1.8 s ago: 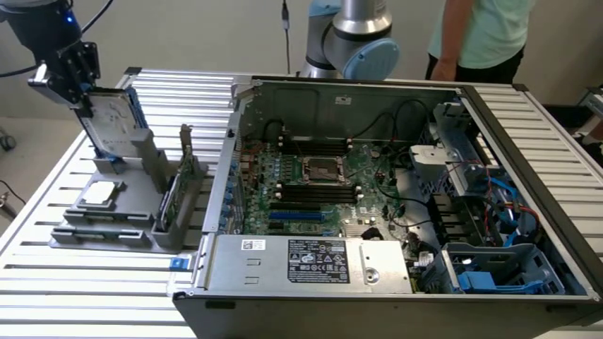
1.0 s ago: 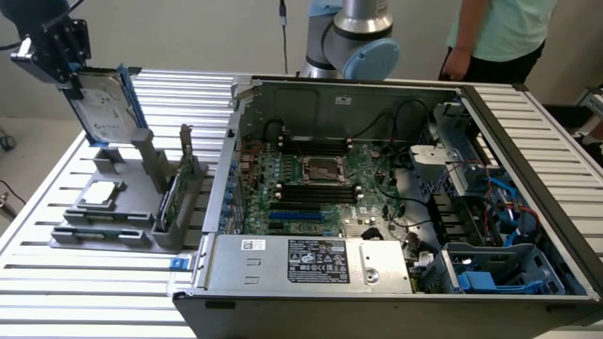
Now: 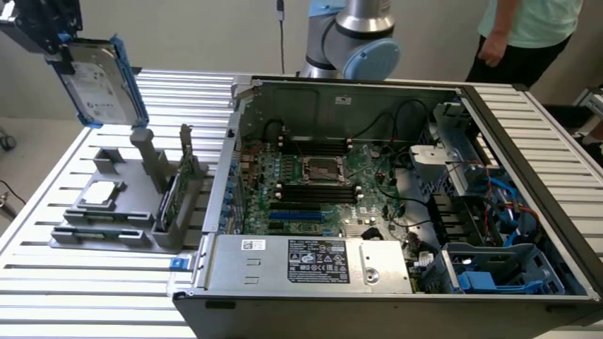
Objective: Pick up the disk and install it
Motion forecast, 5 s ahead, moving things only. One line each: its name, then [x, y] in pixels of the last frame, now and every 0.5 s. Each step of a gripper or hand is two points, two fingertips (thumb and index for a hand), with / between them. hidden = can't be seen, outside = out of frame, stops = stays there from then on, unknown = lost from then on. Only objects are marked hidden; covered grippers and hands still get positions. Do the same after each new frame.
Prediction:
hard disk in blue caddy: [99, 83] [100, 71] [101, 59] [103, 50] [110, 48] [117, 46] [124, 45] [137, 45] [151, 47] [165, 48] [183, 50]
gripper: [80, 72]/[72, 80] [81, 60]/[73, 68] [81, 46]/[74, 54] [82, 33]/[74, 41] [86, 22]/[78, 29] [94, 18]/[87, 25] [98, 23]/[90, 31] [110, 26]/[103, 35] [125, 29]/[118, 37] [141, 31]/[135, 40] [158, 33]/[152, 42]

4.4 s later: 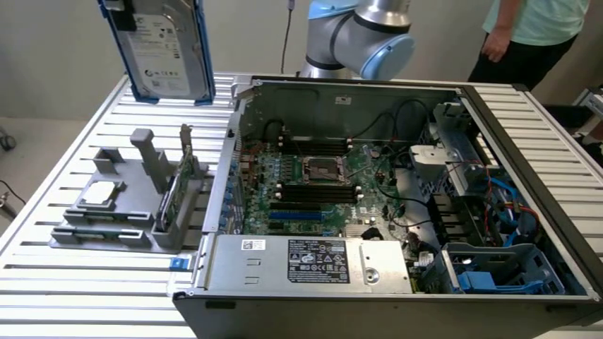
hard disk in blue caddy: [162, 48] [179, 50] [197, 51] [214, 52] [232, 54] [251, 58] [269, 61] [289, 64] [309, 68] [329, 71] [349, 75]
human hand: [482, 52]/[491, 60] [481, 53]/[489, 61] [479, 53]/[488, 62] [478, 54]/[486, 62] [475, 55]/[483, 64] [465, 59]/[473, 68] [454, 63]/[463, 72] [446, 67]/[455, 76] [439, 71]/[447, 79] [432, 76]/[440, 83] [428, 71]/[438, 78]
gripper: [138, 31]/[131, 39] [155, 33]/[149, 42] [172, 35]/[167, 44] [190, 37]/[185, 46] [208, 39]/[204, 48] [226, 42]/[223, 52] [244, 46]/[242, 56] [263, 50]/[261, 59] [282, 53]/[281, 63] [301, 57]/[301, 67] [321, 61]/[322, 72]

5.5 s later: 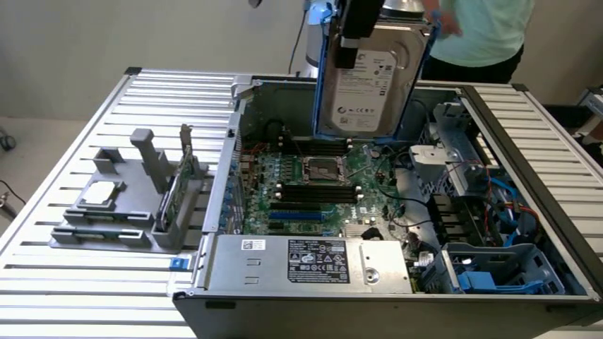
hard disk in blue caddy: [369, 80] [392, 85] [416, 90] [437, 97] [453, 105] [470, 114] [487, 126] [501, 137] [513, 151] [524, 164] [535, 177]
gripper: [341, 65]/[343, 76] [362, 70]/[365, 81] [383, 75]/[387, 87] [404, 81]/[409, 93] [418, 89]/[424, 103] [432, 99]/[438, 113] [446, 109]/[454, 124] [461, 119]/[470, 135] [477, 130]/[487, 147] [495, 141]/[507, 159] [515, 152]/[528, 172]

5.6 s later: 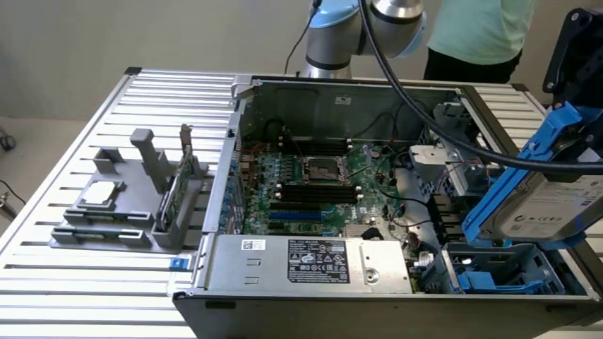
hard disk in blue caddy: [547, 193] [544, 197] [541, 202] [537, 206] [534, 210] [533, 211] [533, 211] [533, 211] [531, 213] [529, 215] [527, 217]
gripper: [533, 167]/[547, 188] [530, 174]/[543, 195] [524, 181]/[536, 201] [522, 187]/[534, 207] [521, 190]/[532, 211] [521, 190]/[532, 211] [520, 190]/[532, 211] [520, 190]/[532, 211] [520, 190]/[532, 211] [517, 194]/[529, 214] [513, 197]/[525, 218]

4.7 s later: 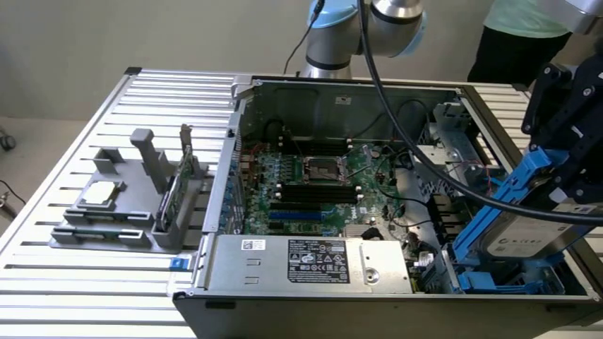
hard disk in blue caddy: [529, 216] [526, 218] [524, 219] [523, 220] [522, 221] [521, 223] [520, 223] [519, 223] [517, 224] stops
gripper: [515, 196]/[526, 216] [513, 198]/[524, 218] [510, 200]/[521, 220] [509, 202]/[520, 222] [507, 204]/[518, 224] [505, 206]/[516, 225] [504, 206]/[515, 225] [503, 206]/[513, 225] [501, 207]/[511, 226] [497, 208]/[507, 228] [494, 209]/[503, 228]

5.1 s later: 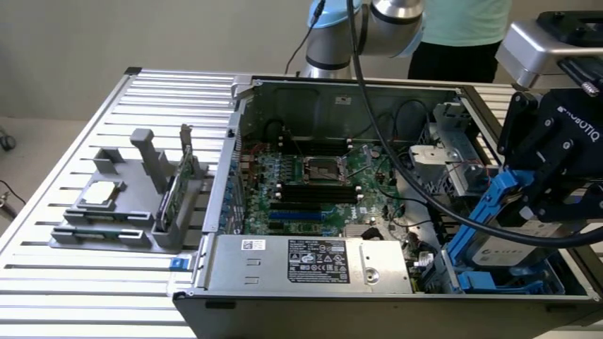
gripper: [493, 209]/[502, 228] [491, 209]/[500, 228] [491, 209]/[500, 228] [495, 204]/[504, 224] [496, 202]/[506, 221] [499, 200]/[509, 220] stops

